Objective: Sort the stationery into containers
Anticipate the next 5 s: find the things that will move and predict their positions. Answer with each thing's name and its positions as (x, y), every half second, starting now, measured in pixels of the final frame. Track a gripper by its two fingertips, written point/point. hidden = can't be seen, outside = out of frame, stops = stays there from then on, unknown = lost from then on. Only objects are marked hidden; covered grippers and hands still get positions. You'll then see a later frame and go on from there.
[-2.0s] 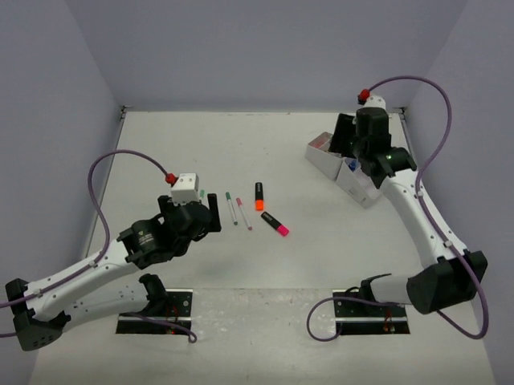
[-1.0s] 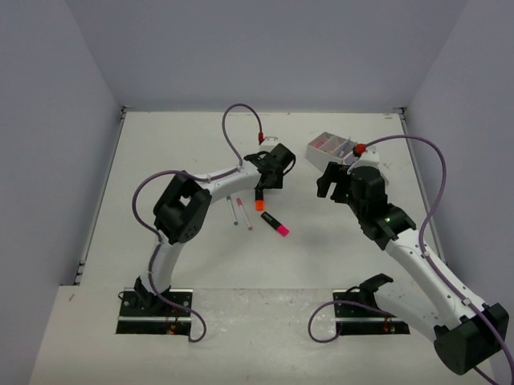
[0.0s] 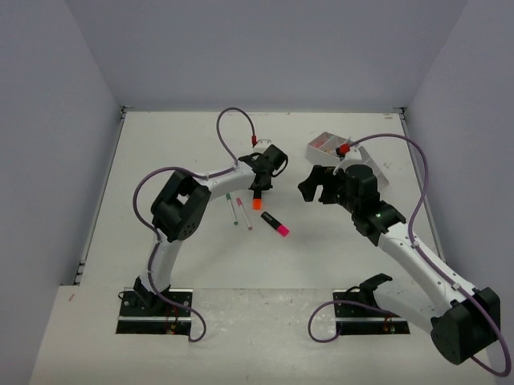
orange highlighter: (257, 195) (254, 174) (261, 179) (276, 179) (323, 179) (367, 176) (369, 173) (367, 175) (366, 176) (361, 181) hidden
robot's left gripper: (255, 185)/(260, 185) (249, 158)/(253, 155) (258, 166)/(263, 164) (248, 170)/(269, 160) (229, 156)/(257, 149) (221, 170)/(250, 166) (222, 178)/(251, 176) (224, 182)/(252, 182) (224, 186)/(252, 186) (239, 203)/(267, 199) (260, 218)/(279, 212)
robot's right gripper: (300, 185)/(323, 184) (274, 197)/(285, 193) (259, 190)/(265, 187) (263, 187)/(264, 186) (328, 185)/(329, 185) (366, 182)/(367, 183) (365, 178)/(366, 179) (362, 183)/(363, 184) (360, 174)/(369, 182) (344, 160)/(358, 167) (337, 170)/(357, 179)

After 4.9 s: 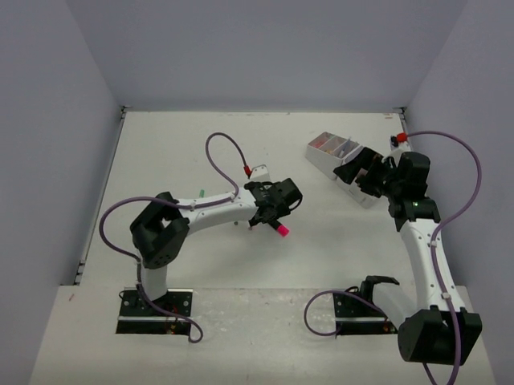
pink highlighter: (275, 224) (273, 224) hidden hidden hidden hidden hidden (371, 172) (370, 173) (369, 175) (364, 180)
robot's left gripper: (257, 217)/(278, 210) (268, 223)/(271, 221) (267, 215)/(270, 214) (276, 208)/(278, 207) (278, 205)/(281, 204) (278, 204)/(285, 201) (244, 186)/(272, 176) (223, 191)/(253, 185) (218, 194)/(249, 190) stops
robot's right gripper: (336, 170)/(356, 179) (338, 168)/(359, 175) (298, 205)/(315, 203) (279, 222)/(300, 215) (279, 220)/(291, 215) (283, 215)/(285, 215) (331, 192)/(333, 192) (366, 175)/(369, 176) (363, 185)/(366, 186) (362, 181)/(364, 182) (360, 179)/(368, 185)

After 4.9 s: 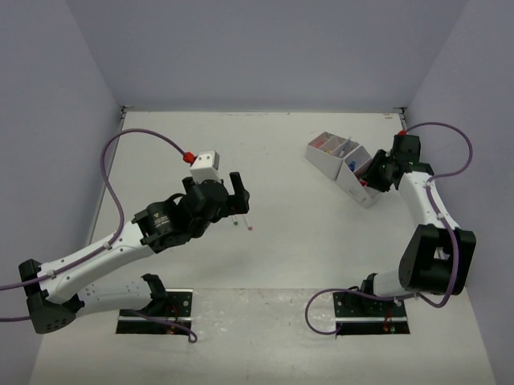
white pen with light green cap: hidden hidden (199, 207) (198, 206) (204, 202) (241, 207) (258, 210) (276, 198) (378, 177) (380, 181) (379, 188)
robot's left gripper: (216, 196)/(247, 193) (212, 198)/(242, 192) (187, 200)/(204, 193) (192, 212)/(201, 208) (203, 207)/(203, 206) (251, 207)/(251, 207) (257, 215)/(257, 216) (254, 205)/(263, 223) (220, 197)/(244, 199) (220, 205)/(244, 209) (218, 208)/(243, 211)
robot's right gripper: (361, 179)/(368, 184) (348, 166)/(366, 174) (321, 180)/(346, 183) (319, 182)/(343, 182) (310, 188)/(328, 183) (275, 204)/(288, 197) (259, 200)/(270, 195) (264, 194)/(265, 194) (392, 164)/(394, 165) (396, 166)/(397, 167) (382, 175)/(388, 180)

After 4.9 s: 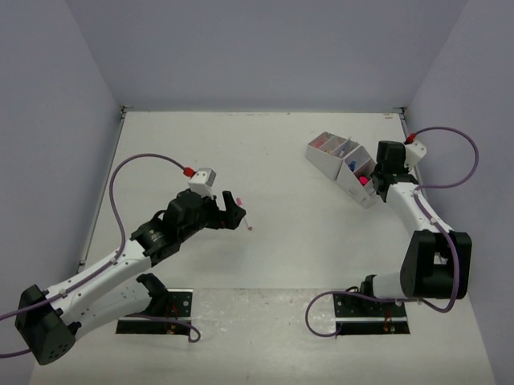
white pen with dark green cap: hidden (231, 209) (231, 209) (231, 207) (225, 216) (258, 213) (261, 211) (333, 175) (383, 185) (380, 186) (378, 187)
robot's left gripper: (219, 208)/(244, 211) (209, 217)/(234, 215) (222, 208)/(232, 207) (225, 211)/(232, 211) (226, 217)/(227, 217) (256, 215)/(257, 215) (261, 213)/(262, 214) (238, 203)/(259, 211) (236, 211)/(257, 219) (236, 214)/(257, 222) (226, 216)/(251, 217)
robot's right gripper: (384, 175)/(388, 179) (369, 163)/(382, 171) (361, 163)/(375, 170) (356, 164)/(370, 171) (311, 169)/(325, 169) (253, 197)/(264, 194) (255, 194)/(256, 194) (351, 157)/(353, 158) (405, 167)/(407, 169) (397, 166)/(401, 171) (383, 161)/(395, 172)

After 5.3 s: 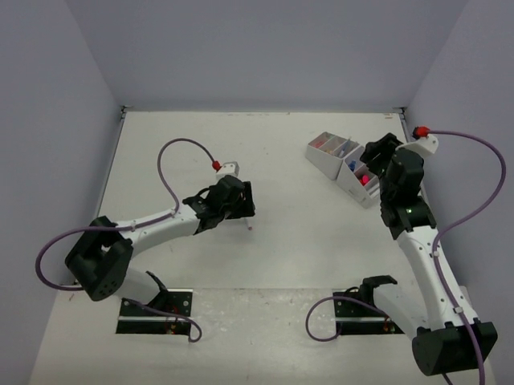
white pen with pink cap: (244, 213) (244, 213) (250, 211) (261, 206) (310, 185) (356, 175) (379, 183) (377, 184) stops
robot's left gripper: (232, 208)/(253, 207) (240, 216)/(248, 215) (241, 224)/(242, 224) (256, 211)/(256, 211) (247, 207)/(266, 219) (217, 204)/(244, 208) (206, 209)/(234, 213) (205, 209)/(234, 213) (204, 201)/(234, 201) (165, 167)/(196, 156) (130, 182)/(163, 172)
robot's right gripper: (369, 144)/(384, 153) (359, 155)/(375, 163) (309, 162)/(327, 163) (258, 199)/(268, 197) (258, 201)/(259, 201) (384, 161)/(386, 162) (398, 168)/(400, 170) (383, 170)/(392, 178) (371, 155)/(394, 172) (370, 170)/(404, 175) (377, 196)/(410, 199)

